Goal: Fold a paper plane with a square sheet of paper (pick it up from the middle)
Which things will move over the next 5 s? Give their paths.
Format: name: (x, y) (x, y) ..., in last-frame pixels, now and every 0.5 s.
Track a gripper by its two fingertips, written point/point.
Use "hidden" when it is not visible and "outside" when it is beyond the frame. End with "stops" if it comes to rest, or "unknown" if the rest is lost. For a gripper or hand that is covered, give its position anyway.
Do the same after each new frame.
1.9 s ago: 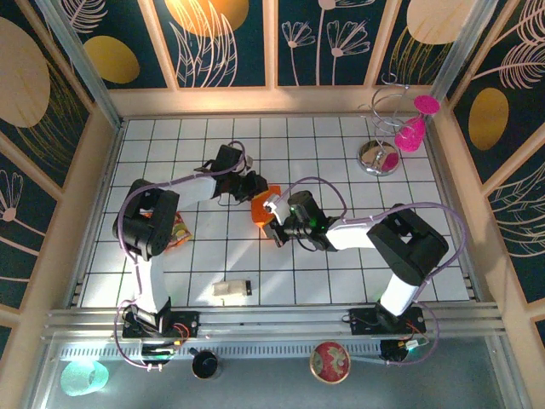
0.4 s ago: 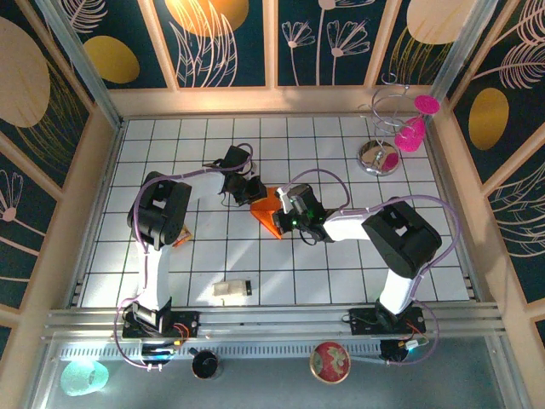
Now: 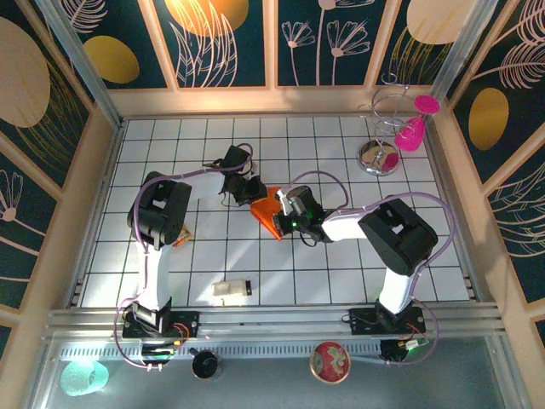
robot's left gripper: (263, 198)/(265, 197) (262, 192)/(266, 190) (250, 198)/(254, 194) (258, 207)/(261, 204) (262, 191)/(266, 188) (260, 193)/(264, 191) (261, 193)/(264, 192) (257, 188)/(260, 186) (262, 208)/(264, 206) (263, 217)/(265, 215) (262, 219)/(264, 217)

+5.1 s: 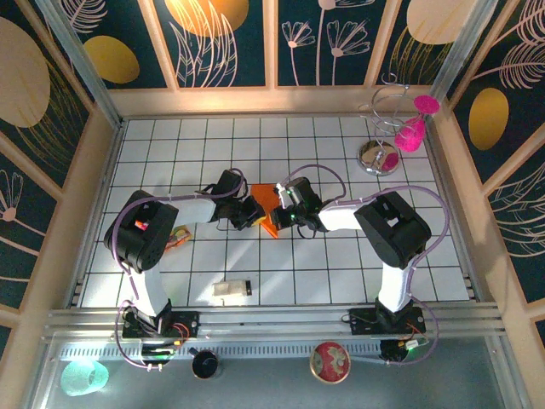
robot's right gripper: (272, 216)/(272, 216) (272, 216)/(272, 216) (272, 215)/(274, 215) (275, 206)/(276, 206) (266, 223)/(266, 223) (267, 227)/(267, 227) (267, 229)/(267, 229) (267, 232)/(267, 232) stops

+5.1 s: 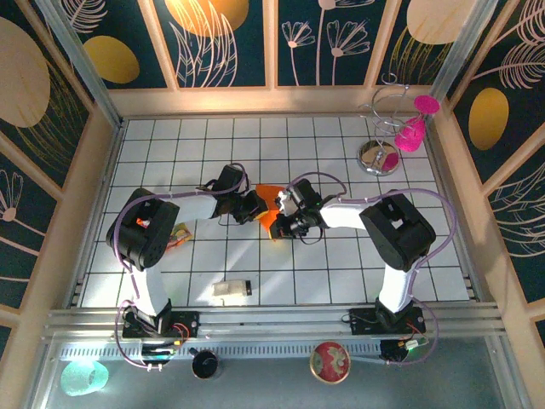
robot's right gripper: (270, 236)/(270, 236) (271, 238)/(271, 238) (269, 229)/(269, 229) (267, 230)/(267, 230) (267, 236)/(267, 236) (268, 241)/(268, 241) (266, 226)/(266, 226) (267, 235)/(267, 235) (273, 244)/(273, 244) (270, 225)/(270, 225) (272, 229)/(272, 229)

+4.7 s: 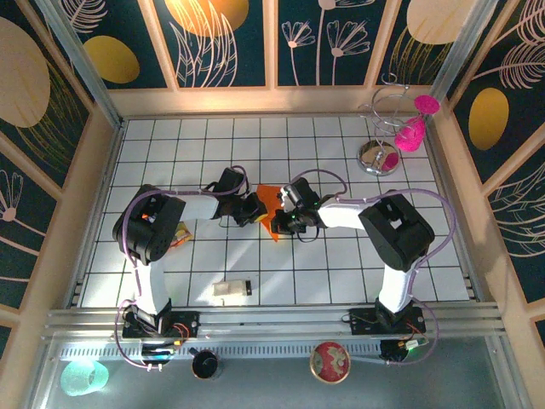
robot's left gripper: (265, 215)/(266, 214) (266, 209)/(267, 208) (266, 214)/(267, 213) (259, 210)/(260, 209) (246, 199)/(247, 198) (237, 203)/(243, 197) (249, 211)/(254, 205) (251, 212)/(256, 207) (253, 210)/(257, 206) (259, 207)/(263, 203) (259, 207)/(263, 204)
robot's right gripper: (272, 229)/(272, 229) (272, 229)/(272, 229) (271, 229)/(271, 229) (272, 229)/(272, 229) (273, 227)/(273, 227) (271, 207)/(272, 208) (274, 214)/(274, 215) stops

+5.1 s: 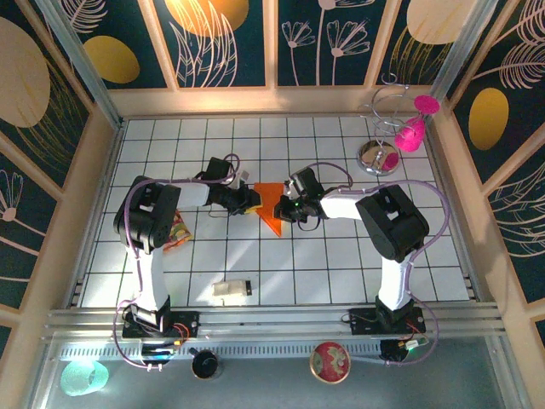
orange folded paper: (269, 205) (268, 203) (261, 195) (260, 194) (258, 193) (257, 194) (256, 194) (255, 195) (252, 197) (252, 201) (252, 202)
robot's left gripper: (259, 207)/(262, 205) (257, 204)/(257, 204) (253, 195)/(254, 195) (254, 194)/(254, 194) (254, 194)/(254, 193) (253, 194)/(254, 193) (253, 191)/(255, 188) (230, 184)/(237, 175) (227, 195)/(233, 189) (243, 205)/(246, 202) (244, 206)/(248, 200)
robot's right gripper: (275, 215)/(275, 215) (275, 205)/(281, 206) (265, 203)/(273, 201) (264, 210)/(272, 208) (265, 209)/(273, 206) (268, 207)/(274, 204) (270, 207)/(272, 206) (267, 208)/(267, 208) (262, 205)/(262, 205) (261, 214)/(261, 214) (261, 211)/(262, 211)

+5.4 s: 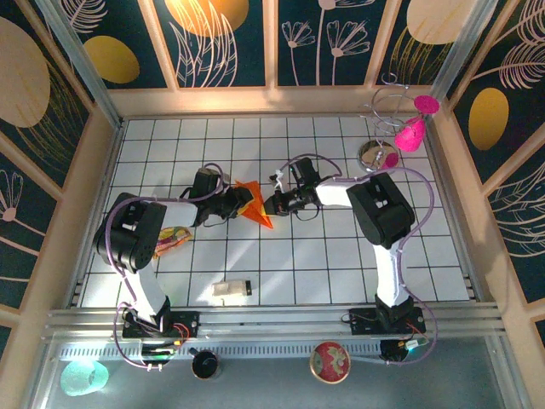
robot's right gripper: (262, 212)/(262, 212) (264, 210)/(264, 210) (264, 213)/(264, 213) (263, 212)/(266, 213) (265, 202)/(270, 203) (257, 205)/(262, 206) (261, 205)/(266, 205) (262, 203)/(267, 203) (258, 207)/(261, 207) (258, 207)/(258, 207) (255, 213)/(255, 213)

